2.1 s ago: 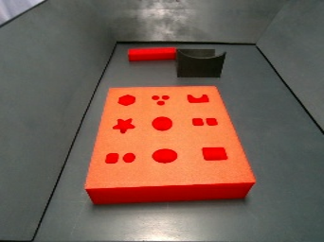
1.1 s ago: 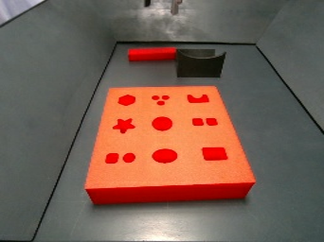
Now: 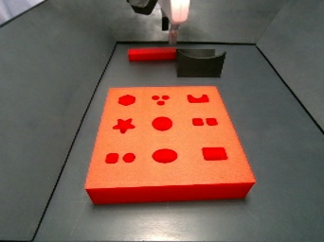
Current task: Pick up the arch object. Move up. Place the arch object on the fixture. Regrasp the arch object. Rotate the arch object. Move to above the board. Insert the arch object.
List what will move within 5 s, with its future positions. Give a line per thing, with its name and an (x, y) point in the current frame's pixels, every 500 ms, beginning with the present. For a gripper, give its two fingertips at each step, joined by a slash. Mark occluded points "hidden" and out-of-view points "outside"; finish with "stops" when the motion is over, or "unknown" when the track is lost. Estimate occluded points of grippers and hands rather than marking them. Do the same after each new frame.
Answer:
red arch-shaped peg: (152, 54) (152, 54) (152, 54) (152, 53) (152, 52) (154, 52) (155, 47) (156, 38) (156, 19) (156, 4) hidden
gripper: (174, 43)/(167, 32) (173, 51)/(171, 40) (169, 55)/(168, 44) (167, 61)/(166, 50) (167, 58)/(166, 53) (170, 56)/(170, 51) (172, 57)/(171, 52) (172, 43)/(171, 39) (174, 24)/(173, 20) (175, 3)/outside outside

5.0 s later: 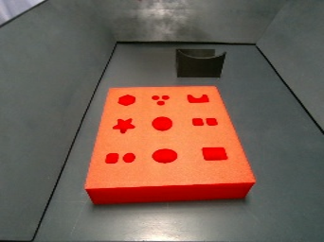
red arch-shaped peg: hidden (173, 0) (193, 0) (204, 0) (207, 0) (206, 0) (205, 14) (204, 38) (203, 47) (202, 52) (202, 52)
gripper: outside outside outside (216, 0)/(200, 2) (211, 2)/(196, 4) (210, 3)/(196, 3) (207, 26)/(193, 26) (205, 51)/(192, 50) (206, 60)/(193, 60) (216, 55)/(187, 54) (220, 34)/(189, 33)

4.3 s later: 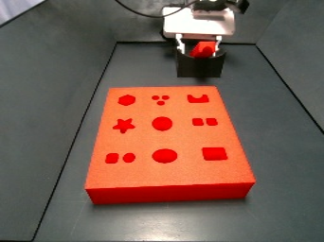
gripper: (213, 60)/(186, 60) (218, 42)/(189, 42) (224, 22)/(192, 21) outside outside outside outside outside outside outside (226, 22)/(191, 22)

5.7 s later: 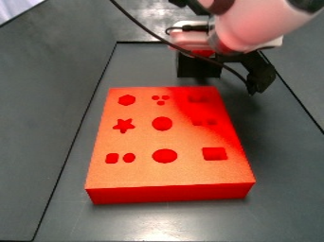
red arch-shaped peg: (202, 52) (195, 37) (182, 12) hidden hidden (149, 0) (150, 1) (146, 3) (143, 4) stops
gripper: (220, 52)/(189, 52) (204, 38)/(190, 38) (191, 11)/(176, 11) outside outside outside outside outside outside outside outside

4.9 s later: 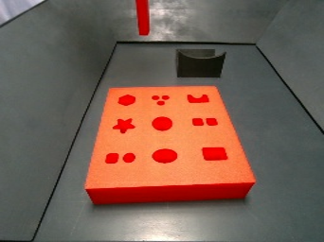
red arch-shaped peg: (142, 4) (142, 4) (142, 4) (143, 4) (143, 4) (141, 7) (141, 31) (142, 41) (143, 45) stops
gripper: outside outside outside outside outside outside (135, 18)/(151, 18) (128, 33)/(161, 34) (126, 11)/(161, 10) (125, 3)/(160, 1) (126, 4)/outside

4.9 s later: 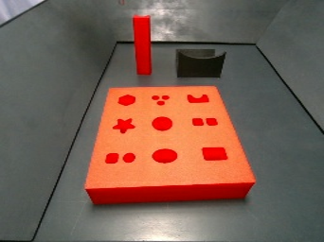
red arch-shaped peg: (143, 45) (143, 45) (143, 45) (143, 45) (143, 45) (143, 45) (143, 45) (143, 45) (143, 45) (143, 45) (144, 34)
gripper: (126, 4)/outside (129, 5)/outside (134, 6)/outside (141, 6)/outside (148, 6)/outside (153, 5)/outside (158, 4)/outside (160, 2)/(125, 1) (159, 6)/(124, 6) (159, 30)/(126, 29) (153, 30)/(138, 30)

